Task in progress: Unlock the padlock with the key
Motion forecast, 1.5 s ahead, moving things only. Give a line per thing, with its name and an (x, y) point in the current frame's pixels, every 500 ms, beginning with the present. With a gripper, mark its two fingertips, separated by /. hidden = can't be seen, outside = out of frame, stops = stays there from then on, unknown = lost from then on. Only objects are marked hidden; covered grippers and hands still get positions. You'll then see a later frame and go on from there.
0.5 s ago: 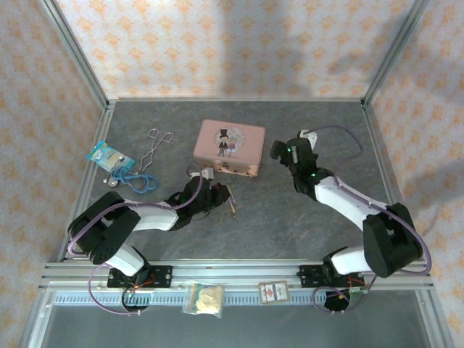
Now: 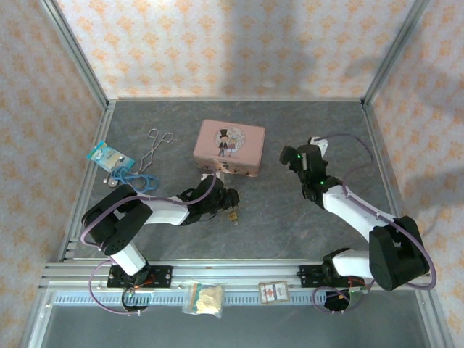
robot's left gripper: (231, 198)/(237, 196) (198, 165)/(212, 160) (129, 157)/(153, 146) (124, 164)/(148, 155)
robot's right gripper: (290, 150)/(314, 159) (314, 150)/(338, 161) (321, 157)/(345, 167) (323, 158)/(346, 168)

